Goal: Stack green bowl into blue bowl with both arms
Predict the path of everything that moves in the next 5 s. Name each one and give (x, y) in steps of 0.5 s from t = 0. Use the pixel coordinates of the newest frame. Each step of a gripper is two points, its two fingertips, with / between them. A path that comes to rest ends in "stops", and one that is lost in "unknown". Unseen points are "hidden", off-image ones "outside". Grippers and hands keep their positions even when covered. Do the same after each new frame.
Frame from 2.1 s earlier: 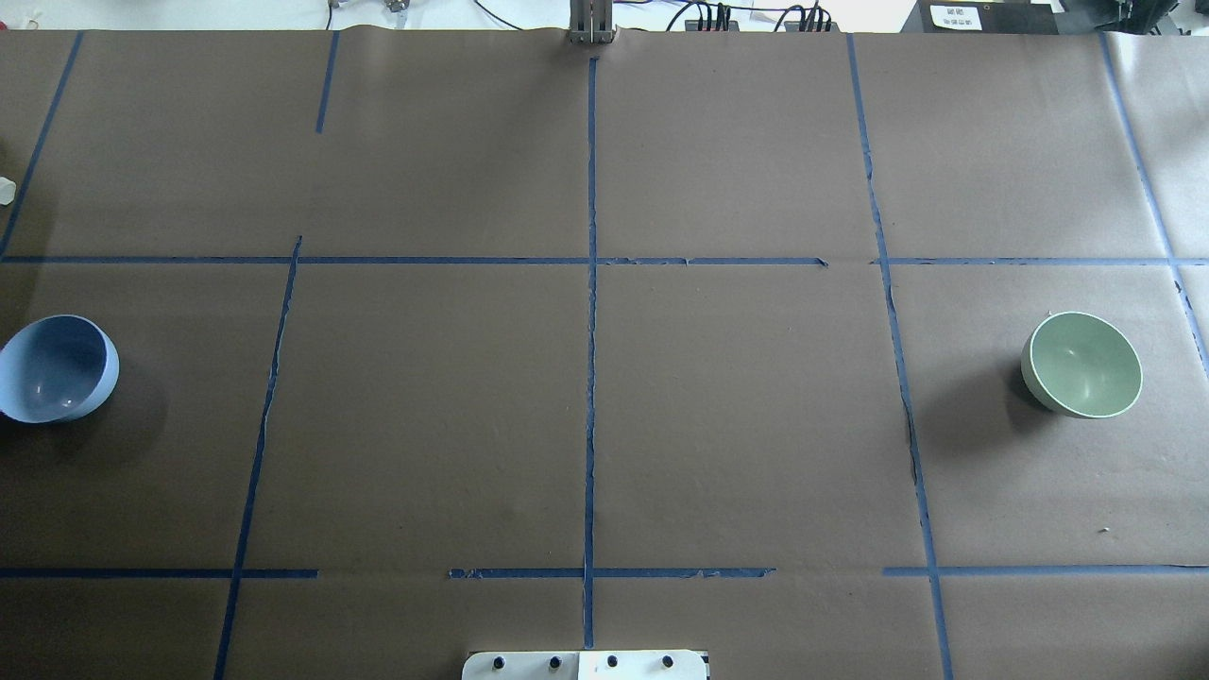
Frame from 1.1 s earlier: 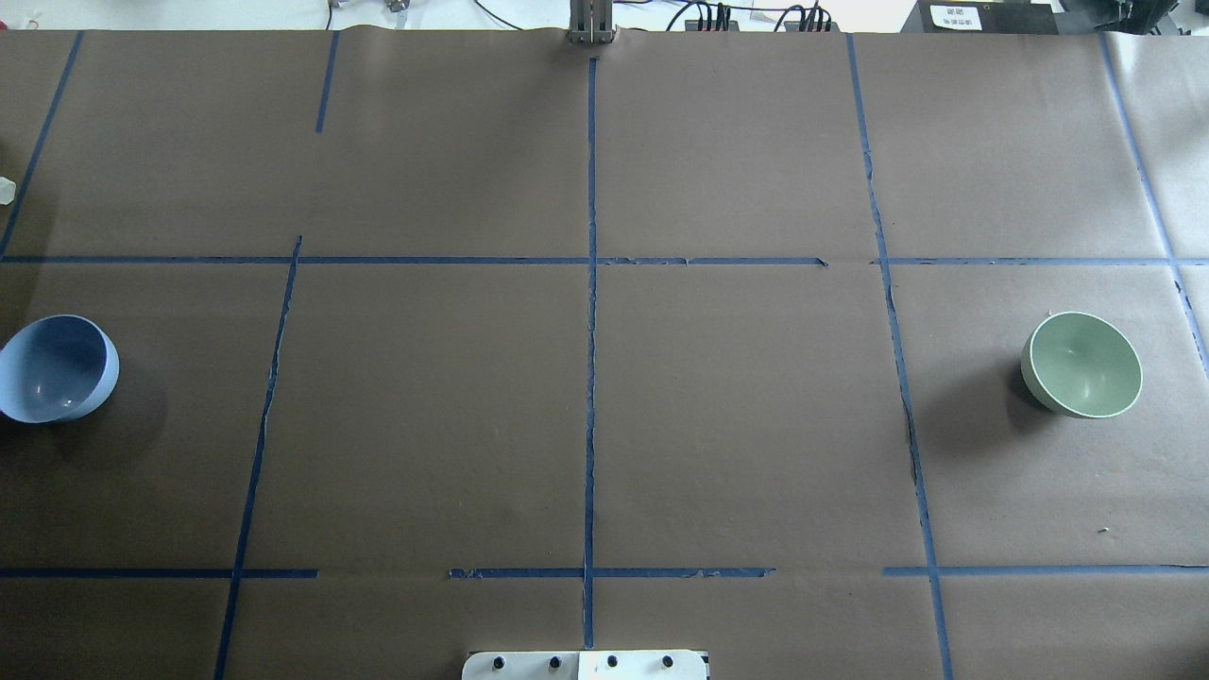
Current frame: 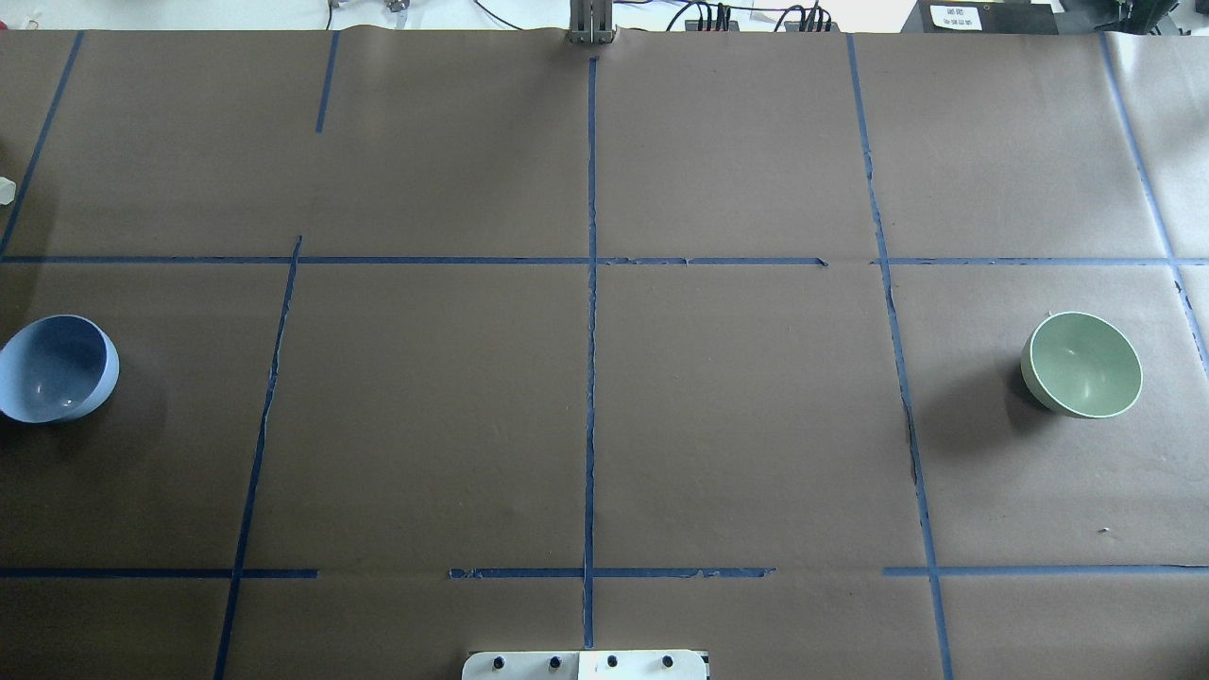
blue bowl: (57, 368) (57, 368) (75, 354) (131, 311) (288, 252) (501, 318) (576, 364) (595, 378) stops
left gripper: outside (25, 354)/(0, 350) (51, 353)/(19, 351) (96, 317)/(76, 315) (245, 266)/(230, 264) (460, 332)/(444, 330) (536, 377)/(520, 375) (556, 375)/(523, 378) (470, 303)/(401, 310) (342, 242)/(266, 242) outside

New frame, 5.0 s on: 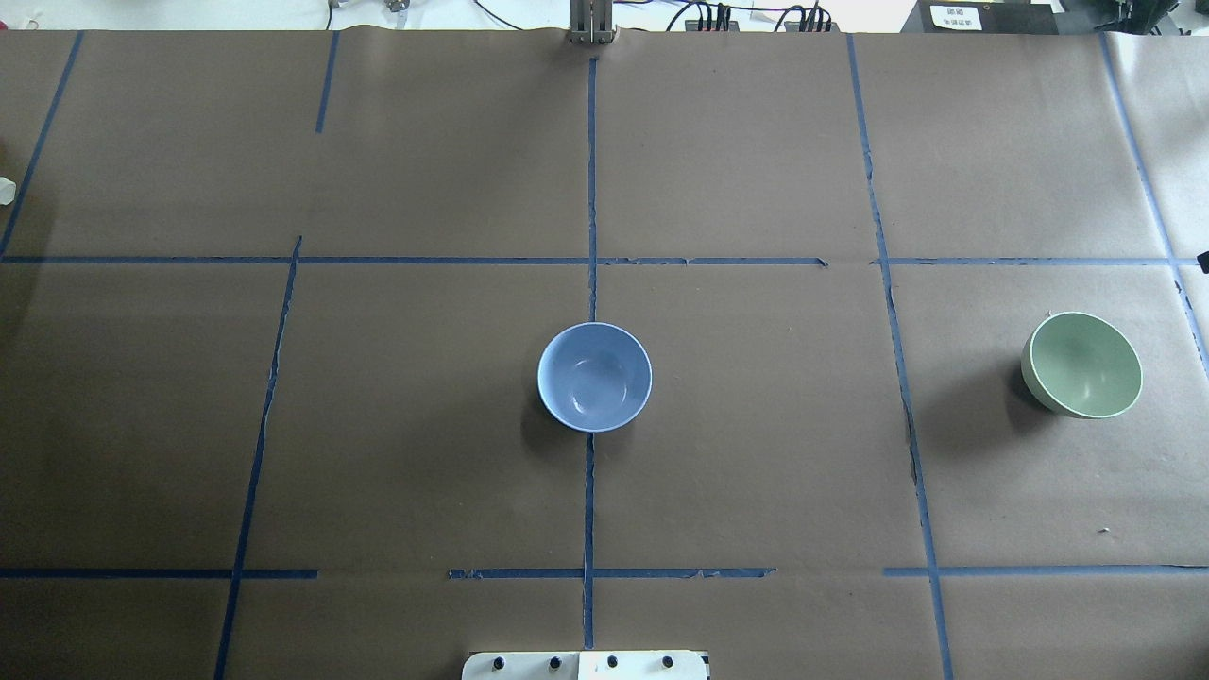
green bowl: (1082, 365) (1082, 365) (1082, 365) (1082, 365) (1075, 362) (1056, 355) (927, 340) (750, 320) (628, 329) (590, 360) (593, 369)
right gripper: (1200, 263)/(1207, 270) (1205, 276)/(1207, 284) (1159, 318)/(1202, 324) (1109, 359)/(1171, 361) (1091, 366)/(1137, 367) (1083, 356)/(1111, 355) (963, 347)/(983, 347) (793, 337)/(810, 341) (674, 352)/(689, 358) (630, 378)/(651, 386) (621, 373)/(658, 389)

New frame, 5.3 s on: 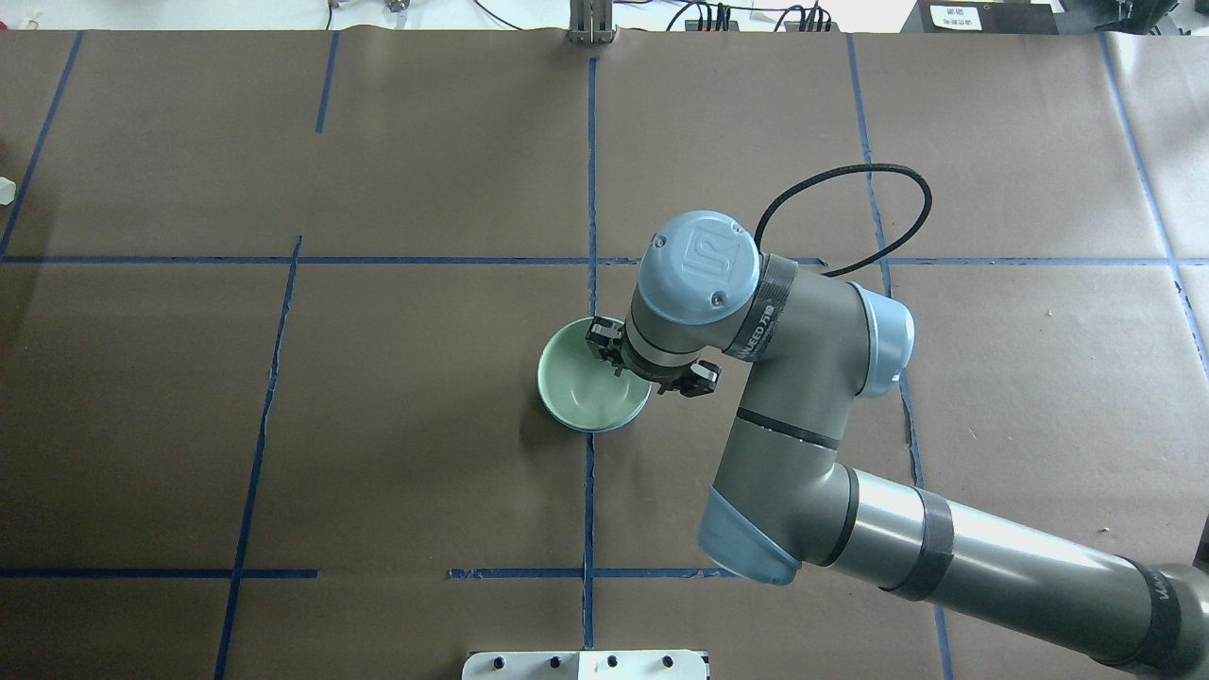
right gripper: (616, 370)/(663, 391) (678, 279)/(760, 303) (937, 171)/(1017, 168) (1183, 195)/(1197, 202) outside outside outside outside outside outside outside

